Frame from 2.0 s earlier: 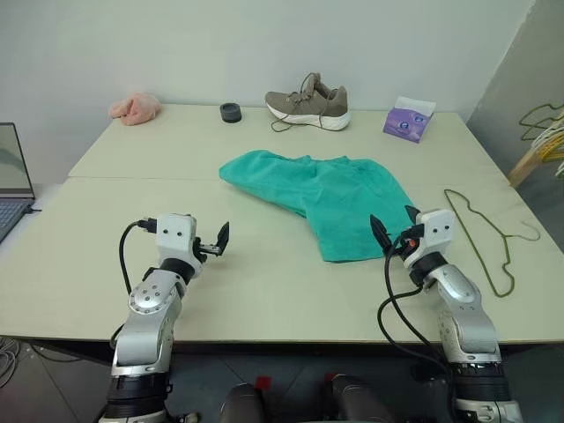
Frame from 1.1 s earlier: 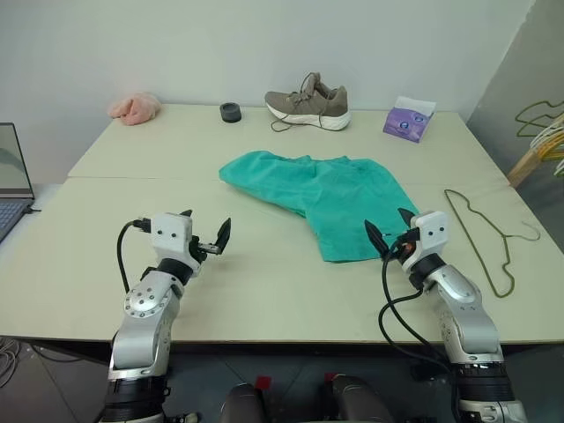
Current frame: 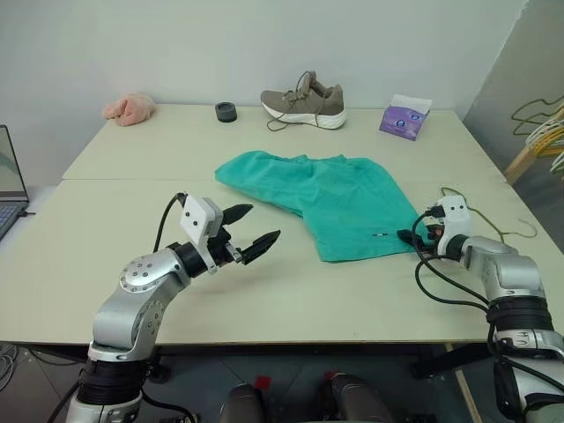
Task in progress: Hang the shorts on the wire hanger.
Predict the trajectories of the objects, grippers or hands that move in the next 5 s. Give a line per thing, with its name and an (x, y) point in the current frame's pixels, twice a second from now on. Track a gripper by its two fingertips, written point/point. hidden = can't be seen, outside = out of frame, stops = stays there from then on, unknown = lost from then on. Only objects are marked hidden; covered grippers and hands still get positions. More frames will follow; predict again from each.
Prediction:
teal shorts: (331, 204) (321, 204) (277, 218) (276, 221) (274, 229) (274, 229) (266, 229) (254, 228) (267, 216) (297, 219) (277, 185)
green wire hanger: (486, 238) (485, 237) (485, 237) (481, 235) (481, 235) (480, 235) (479, 234) (479, 234) (485, 236) (478, 234) (475, 230)
left gripper: (253, 205)/(280, 231) (244, 202)/(273, 225) (235, 185)/(264, 206) (250, 204)/(277, 227) (273, 269)/(292, 300) (266, 281)/(276, 300) (245, 286)/(250, 292) (221, 280)/(226, 283) (231, 256)/(234, 259) (237, 226)/(238, 230) (214, 183)/(215, 187)
right gripper: (397, 233)/(418, 225) (388, 241)/(392, 239) (271, 278)/(275, 275) (279, 293)/(283, 265) (326, 303)/(329, 256) (342, 274)/(349, 231) (334, 249)/(334, 214) (308, 234)/(300, 204) (337, 220)/(336, 218) (360, 238)/(360, 220) (339, 190)/(339, 181)

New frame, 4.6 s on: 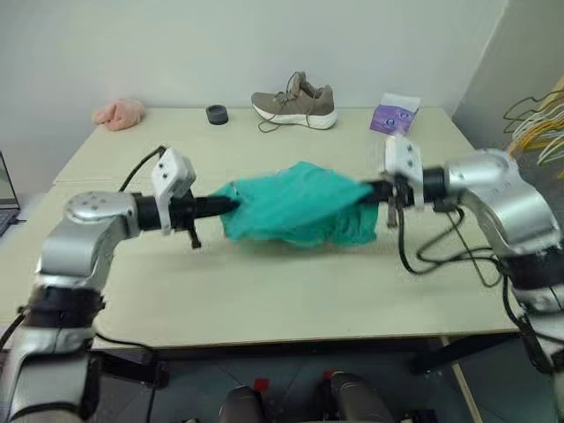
teal shorts: (300, 206) (272, 179) (251, 165) (260, 203) (268, 241) (275, 250) (278, 241) (269, 251) (275, 249) (272, 251) (262, 254)
green wire hanger: (478, 234) (475, 230) (472, 227) (469, 227) (466, 227) (465, 227) (465, 227) (471, 230) (479, 234) (473, 231) (458, 225)
left gripper: (238, 202)/(239, 205) (208, 178)/(209, 182) (184, 170)/(186, 175) (189, 225)/(192, 237) (193, 279)/(197, 299) (195, 273)/(204, 305) (198, 245)/(210, 281) (156, 237)/(172, 275) (184, 199)/(208, 236) (261, 200)/(278, 239) (284, 180)/(301, 221)
right gripper: (359, 198)/(360, 184) (334, 189)/(334, 180) (315, 192)/(313, 186) (319, 250)/(313, 231) (323, 307)/(313, 276) (328, 318)/(322, 270) (329, 279)/(339, 237) (314, 288)/(324, 244) (350, 252)/(367, 223) (430, 212)/(457, 203) (461, 232)/(480, 223)

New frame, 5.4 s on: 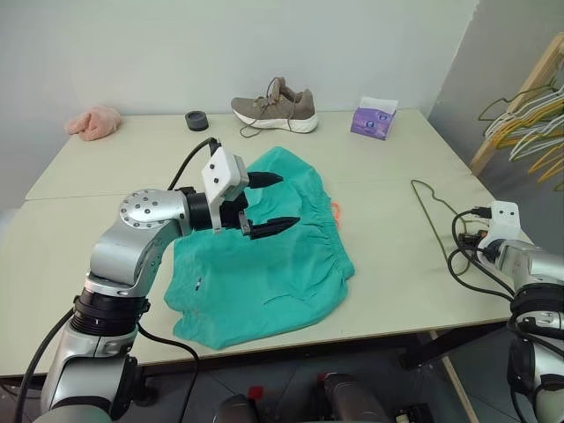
green wire hanger: (453, 227) (412, 199) (335, 190) (301, 202) (295, 204) (288, 205) (288, 217) (301, 227) (330, 224) (360, 221) (408, 230)
left gripper: (283, 179)/(300, 219) (238, 160)/(263, 189) (226, 172)/(247, 198) (238, 203)/(251, 229) (243, 216)/(252, 233) (248, 230)/(252, 237) (251, 241)/(252, 245) (251, 244)/(253, 249) (233, 224)/(239, 234) (214, 204)/(225, 218) (239, 256)/(248, 272)
right gripper: (459, 235)/(464, 233) (430, 200)/(434, 196) (361, 177)/(363, 174) (331, 186)/(332, 177) (332, 200)/(335, 175) (333, 215)/(337, 174) (339, 228)/(348, 189) (339, 244)/(343, 224) (361, 250)/(365, 237) (384, 256)/(387, 251) (421, 271)/(423, 268)

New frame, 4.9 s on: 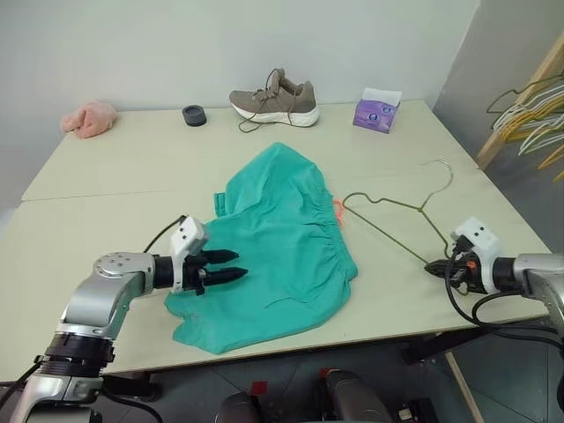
teal shorts: (264, 256) (256, 258) (251, 258) (251, 258) (251, 258) (248, 255) (246, 246) (242, 240) (232, 256) (235, 247) (237, 241)
green wire hanger: (413, 227) (389, 240) (347, 249) (377, 234) (382, 236) (356, 236) (332, 211) (317, 219) (313, 253) (316, 238) (317, 231)
left gripper: (239, 255)/(248, 271) (241, 262)/(249, 278) (231, 248)/(241, 263) (230, 228)/(243, 242) (216, 216)/(230, 231) (207, 214)/(221, 229) (206, 218)/(220, 233) (207, 216)/(222, 231) (210, 219)/(223, 235) (211, 220)/(225, 236) (214, 236)/(227, 253)
right gripper: (425, 268)/(427, 265) (404, 284)/(406, 281) (373, 288)/(375, 285) (388, 276)/(391, 273) (390, 280)/(393, 277) (363, 279)/(366, 277) (329, 247)/(332, 245) (317, 255)/(320, 253) (331, 297)/(334, 295) (322, 277)/(325, 274) (322, 270)/(325, 267)

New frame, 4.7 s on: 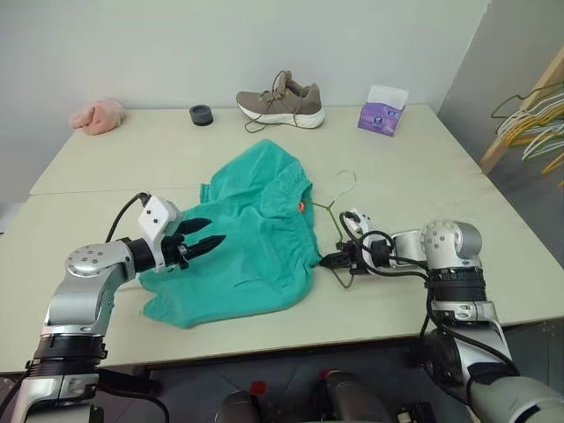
teal shorts: (239, 241) (236, 241) (234, 241) (233, 244) (234, 246) (231, 244) (234, 235) (231, 229) (225, 231) (223, 238) (220, 242)
green wire hanger: (317, 226) (316, 234) (316, 241) (326, 225) (337, 204) (315, 204) (309, 174) (287, 161) (267, 170) (252, 189) (247, 198)
left gripper: (211, 220)/(226, 236) (216, 247)/(228, 264) (220, 274)/(230, 292) (219, 293)/(225, 305) (219, 310)/(223, 315) (221, 309)/(225, 313) (230, 301)/(232, 306) (188, 176)/(208, 195) (170, 147)/(193, 179) (180, 165)/(196, 210) (191, 204)/(201, 222)
right gripper: (318, 263)/(321, 261) (325, 274)/(327, 271) (331, 285)/(334, 282) (338, 264)/(340, 262) (345, 240)/(347, 237) (321, 239)/(324, 236) (305, 211)/(308, 209) (294, 204)/(297, 202) (288, 207)/(291, 204) (287, 212)/(290, 210) (288, 212)/(291, 209)

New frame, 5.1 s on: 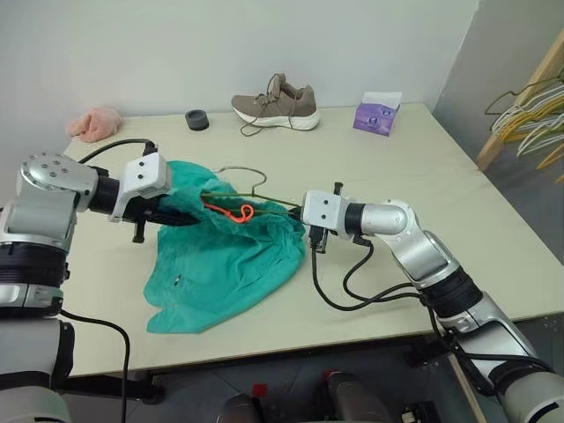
teal shorts: (219, 243) (218, 244) (217, 245) (219, 243) (228, 239) (249, 235) (253, 233) (257, 232) (267, 236) (278, 241) (285, 244)
green wire hanger: (246, 202) (242, 194) (239, 184) (235, 172) (236, 169) (243, 182) (240, 200) (249, 206) (267, 205) (279, 213) (287, 222)
left gripper: (196, 216)/(201, 222) (195, 221)/(198, 225) (194, 222)/(196, 225) (193, 214)/(195, 217) (193, 214)/(195, 216) (193, 224)/(196, 227) (182, 227)/(184, 229) (189, 229)/(192, 232) (212, 235)/(214, 238) (223, 244)/(225, 247) (229, 249)/(232, 252)
right gripper: (287, 212)/(290, 210) (317, 225)/(329, 206) (324, 239)/(345, 212) (285, 249)/(306, 236) (302, 232)/(306, 228) (331, 211)/(334, 208) (334, 209)/(338, 206) (329, 211)/(335, 206) (322, 220)/(335, 201) (330, 240)/(342, 203) (336, 251)/(341, 220)

